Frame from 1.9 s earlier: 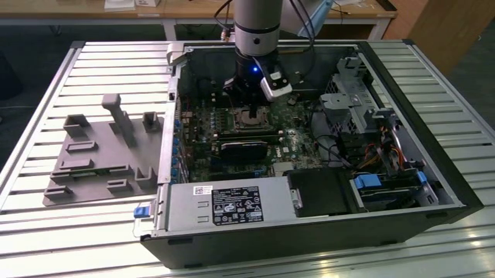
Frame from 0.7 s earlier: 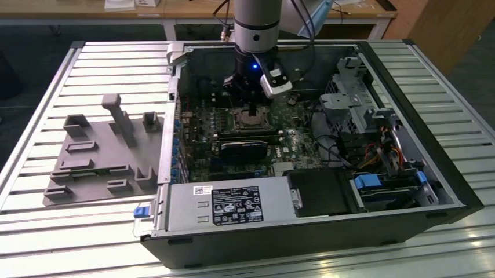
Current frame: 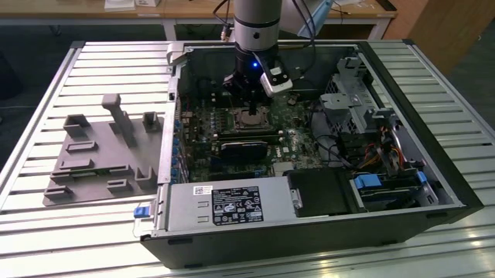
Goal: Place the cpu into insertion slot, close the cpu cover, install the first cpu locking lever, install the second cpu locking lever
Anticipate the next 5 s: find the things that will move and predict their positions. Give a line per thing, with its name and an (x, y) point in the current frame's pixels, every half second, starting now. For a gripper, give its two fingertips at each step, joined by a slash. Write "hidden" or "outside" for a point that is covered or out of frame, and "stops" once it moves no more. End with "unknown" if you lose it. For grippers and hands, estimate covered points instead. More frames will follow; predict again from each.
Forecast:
gripper: (253, 115)/(252, 115) (253, 115)/(252, 115) (253, 115)/(252, 115) (250, 115)/(250, 115) (245, 116)/(245, 116) (239, 116)/(239, 116) (233, 116)/(233, 116) (230, 116)/(230, 116) (230, 113)/(230, 113) (230, 111)/(230, 111) (230, 107)/(230, 107)

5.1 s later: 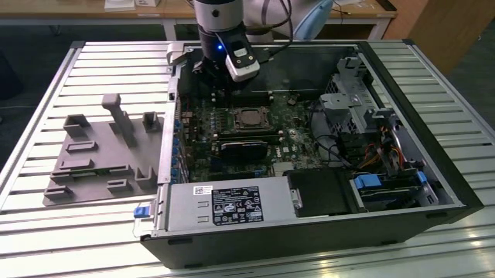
gripper: (231, 106)/(231, 106) (231, 103)/(231, 103) (228, 103)/(228, 103) (225, 102)/(225, 102) (224, 99)/(224, 99) (223, 96)/(223, 96) (222, 94)/(222, 94) stops

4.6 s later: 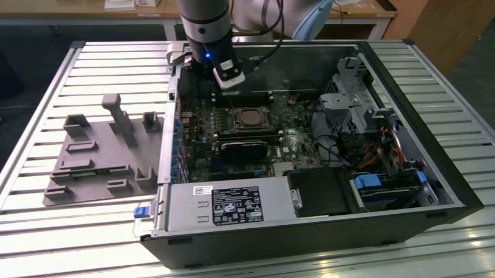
metal CPU locking lever: (230, 102) (230, 102) (231, 102) (232, 101) (234, 100) (241, 101) (247, 103) stops
gripper: (221, 92)/(221, 92) (222, 92)/(222, 92) (223, 93)/(223, 93) (226, 93)/(226, 93) (231, 93)/(231, 93) (235, 93)/(235, 93) (239, 93)/(239, 93) (240, 93)/(240, 93) (241, 94)/(241, 94) (242, 96)/(242, 96) (243, 98)/(243, 98)

